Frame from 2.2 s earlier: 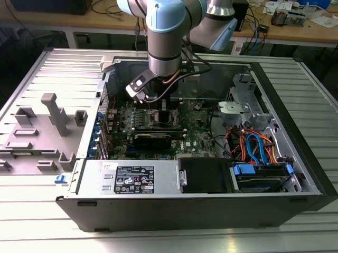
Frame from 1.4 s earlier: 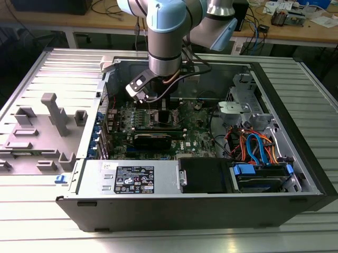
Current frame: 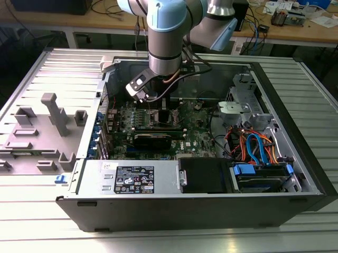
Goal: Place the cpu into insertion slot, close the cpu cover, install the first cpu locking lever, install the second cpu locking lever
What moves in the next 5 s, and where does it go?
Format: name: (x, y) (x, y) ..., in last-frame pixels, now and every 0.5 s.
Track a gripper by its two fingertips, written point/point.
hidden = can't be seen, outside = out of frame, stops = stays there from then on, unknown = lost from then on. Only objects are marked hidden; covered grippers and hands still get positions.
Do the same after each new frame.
gripper: (163, 124)/(163, 112) (163, 123)/(163, 111) (163, 121)/(162, 109) (163, 118)/(163, 112) (163, 115)/(163, 115) stops

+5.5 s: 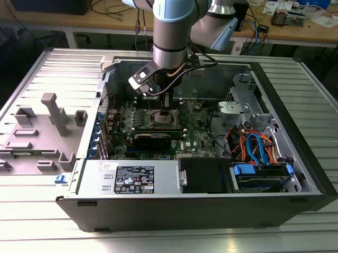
gripper: (164, 114)/(164, 114) (165, 114)/(165, 114) (165, 114)/(165, 114) (166, 114)/(166, 114) (166, 113)/(166, 113) (167, 110)/(167, 110) (167, 107)/(167, 107) (167, 107)/(167, 107) (167, 107)/(167, 107) (169, 107)/(169, 107) (171, 107)/(171, 107)

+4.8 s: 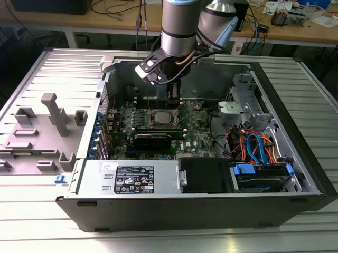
gripper: (171, 107)/(171, 107) (172, 106)/(172, 106) (173, 104)/(173, 104) (174, 103)/(174, 103) (176, 103)/(176, 103) (178, 103)/(178, 103) (179, 102)/(179, 102) (180, 102)/(180, 102) (184, 102)/(184, 102) (190, 102)/(190, 102) (192, 102)/(192, 102)

